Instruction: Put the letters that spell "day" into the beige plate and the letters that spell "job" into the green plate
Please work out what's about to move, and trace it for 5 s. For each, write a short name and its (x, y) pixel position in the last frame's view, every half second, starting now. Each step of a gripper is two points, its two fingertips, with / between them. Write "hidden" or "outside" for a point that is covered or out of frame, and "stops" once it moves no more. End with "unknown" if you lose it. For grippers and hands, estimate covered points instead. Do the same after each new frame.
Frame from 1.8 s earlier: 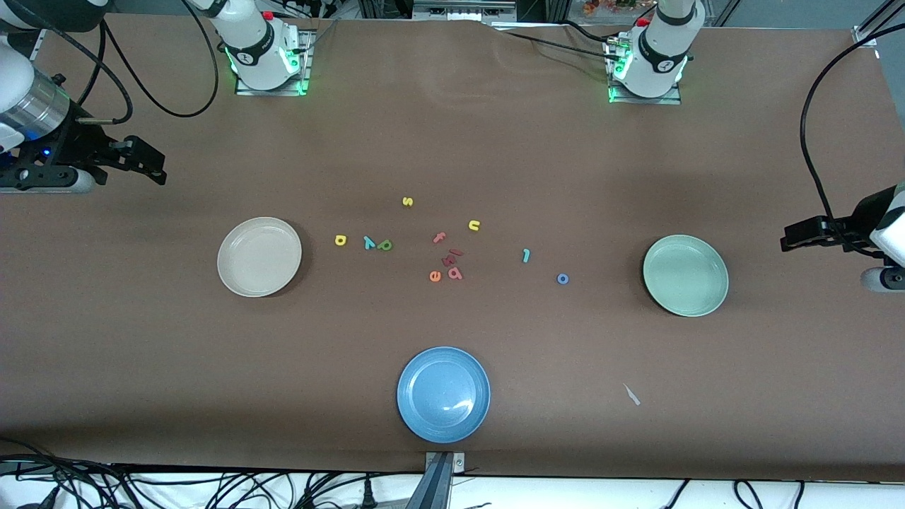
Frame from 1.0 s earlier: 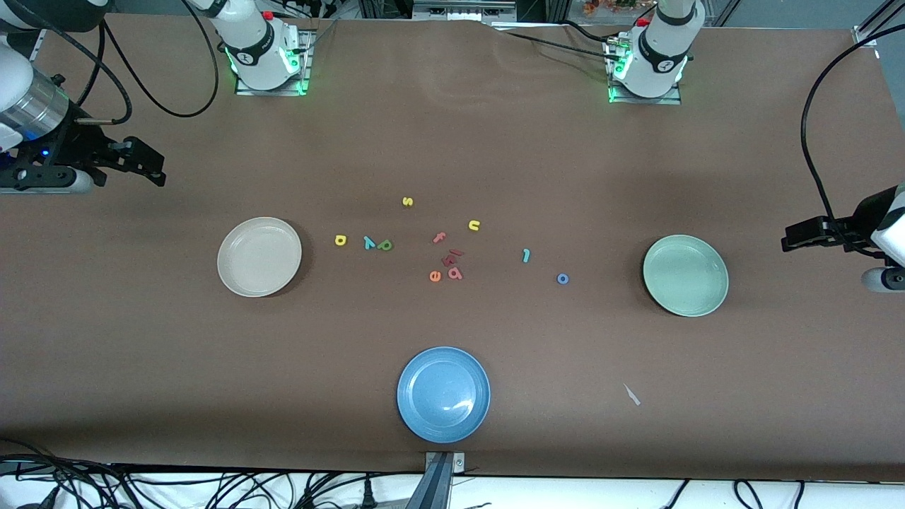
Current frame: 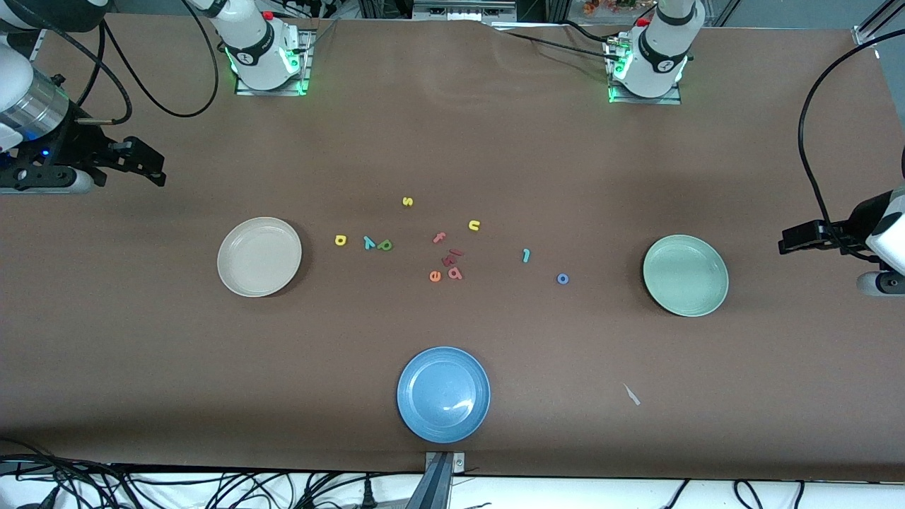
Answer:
robot's right gripper: (109, 182)/(162, 182) (109, 182)/(162, 182) (109, 182)/(162, 182) (109, 182)/(162, 182) (109, 182)/(162, 182) (109, 182)/(162, 182) (109, 182)/(162, 182) (109, 182)/(162, 182) (112, 185)/(164, 185) (165, 200)/(215, 196) (258, 221)/(302, 219)

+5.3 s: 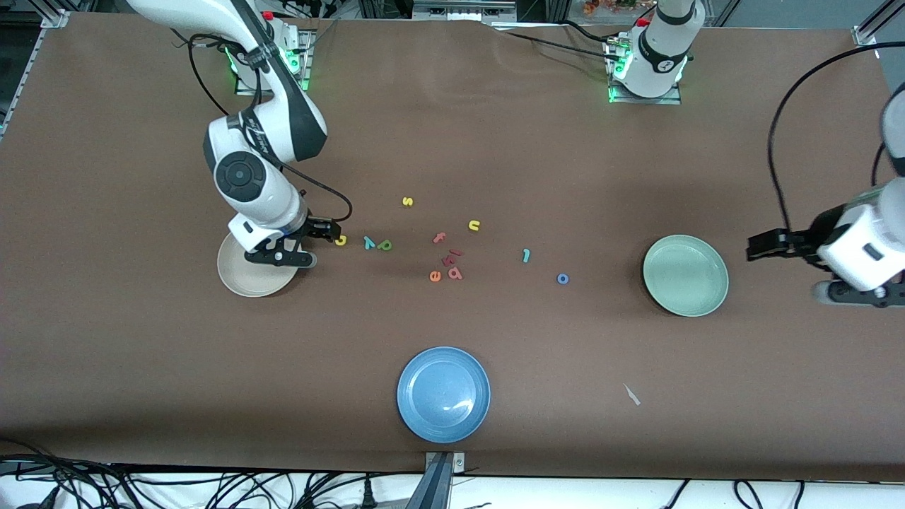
yellow letter d: (341, 240) hidden hidden hidden hidden hidden hidden hidden hidden (277, 247) (277, 247)
robot's left gripper: (752, 254)/(807, 256) (665, 276)/(715, 274) (591, 292)/(635, 280) (552, 295)/(591, 278) (532, 278)/(572, 271) (524, 271)/(563, 268) (515, 264)/(550, 263) (522, 257)/(548, 257) (519, 255)/(539, 255) (524, 256)/(529, 256) (527, 259)/(531, 259)
robot's right gripper: (290, 234)/(328, 237) (311, 237)/(339, 243) (327, 239)/(352, 246) (329, 239)/(352, 245) (337, 241)/(346, 244) (324, 242)/(335, 244) (274, 246)/(285, 247) (266, 246)/(284, 248) (285, 244)/(321, 252) (339, 235)/(362, 261) (373, 243)/(387, 266)

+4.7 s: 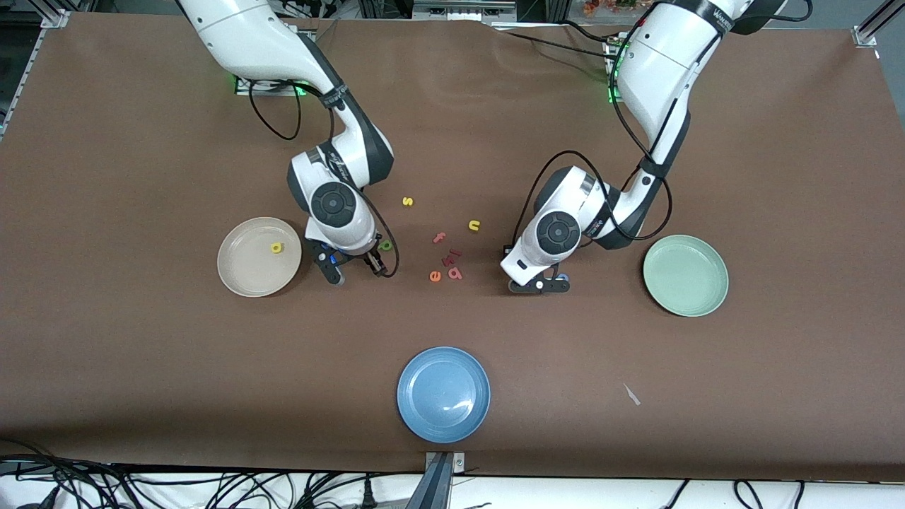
green letter a: (385, 245) hidden hidden hidden hidden hidden hidden hidden hidden (252, 253) (252, 253)
robot's left gripper: (524, 256)/(529, 256) (542, 264)/(546, 263) (625, 271)/(630, 271) (689, 275)/(693, 274) (682, 280)/(697, 277) (608, 287)/(646, 276) (557, 292)/(590, 281) (558, 291)/(585, 281) (550, 286)/(576, 276) stops
robot's right gripper: (361, 241)/(377, 266) (380, 240)/(393, 263) (381, 237)/(394, 258) (386, 243)/(392, 253) (379, 242)/(386, 250) (331, 244)/(339, 251) (262, 247)/(272, 252) (249, 247)/(260, 252) (242, 241)/(275, 257) (305, 230)/(337, 249) (347, 224)/(369, 252)

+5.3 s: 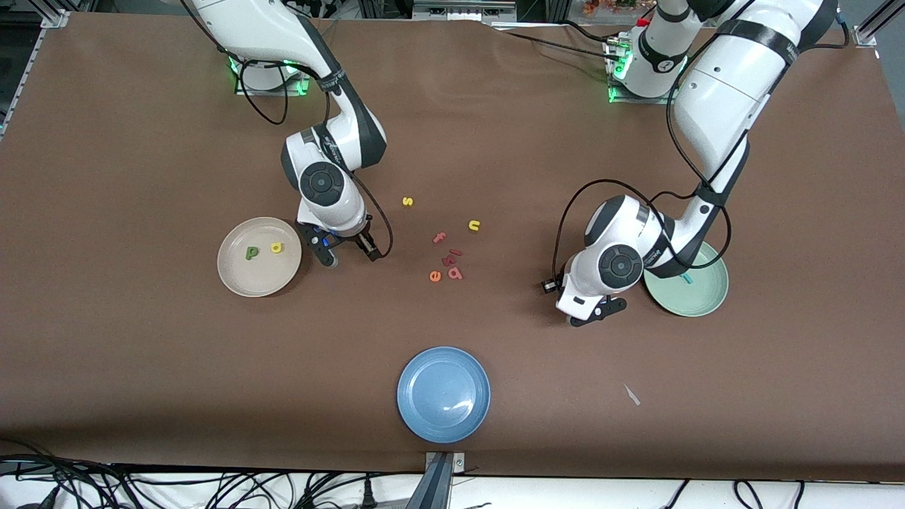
robot's left gripper: (555, 282)/(565, 278) (555, 282)/(564, 278) (575, 280)/(585, 277) (664, 272)/(675, 270) (678, 264)/(689, 262) (669, 261)/(679, 259) (643, 277)/(678, 272) (565, 277)/(603, 263) (514, 281)/(550, 265) (474, 283)/(506, 268) (449, 286)/(478, 274)
robot's right gripper: (354, 226)/(373, 251) (358, 228)/(375, 254) (359, 229)/(373, 252) (362, 234)/(372, 250) (364, 237)/(370, 248) (322, 234)/(332, 244) (258, 238)/(270, 245) (248, 236)/(261, 243) (238, 229)/(269, 245) (231, 231)/(269, 245) (183, 222)/(232, 228)

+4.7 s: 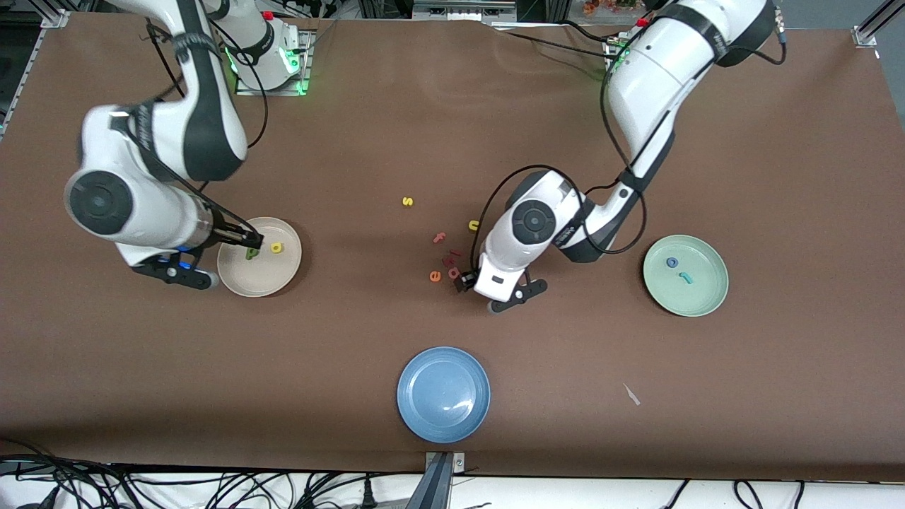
pink letter b: (455, 273) hidden hidden hidden hidden hidden hidden hidden hidden (673, 274) (673, 274)
robot's left gripper: (464, 286)/(494, 273) (446, 282)/(472, 272) (446, 279)/(469, 270) (445, 276)/(466, 268) (450, 275)/(463, 270) (454, 280)/(463, 276) (515, 288)/(525, 284) (661, 282)/(672, 279) (669, 278)/(679, 276) (675, 291)/(706, 285) (720, 287)/(773, 281)
robot's right gripper: (212, 227)/(255, 239) (155, 218)/(207, 219) (157, 217)/(211, 214) (107, 198)/(164, 193) (103, 178)/(157, 177) (99, 188)/(154, 186) (103, 188)/(157, 186) stops

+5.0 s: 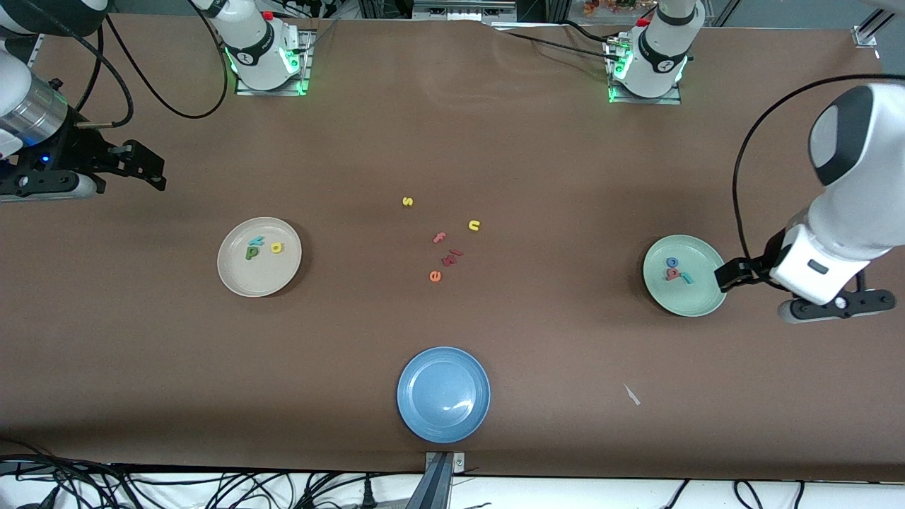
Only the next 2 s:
robot's left gripper: (722, 286)/(776, 280) (732, 279)/(789, 273) (728, 273)/(783, 265) (736, 261)/(789, 256) (726, 260)/(779, 256)

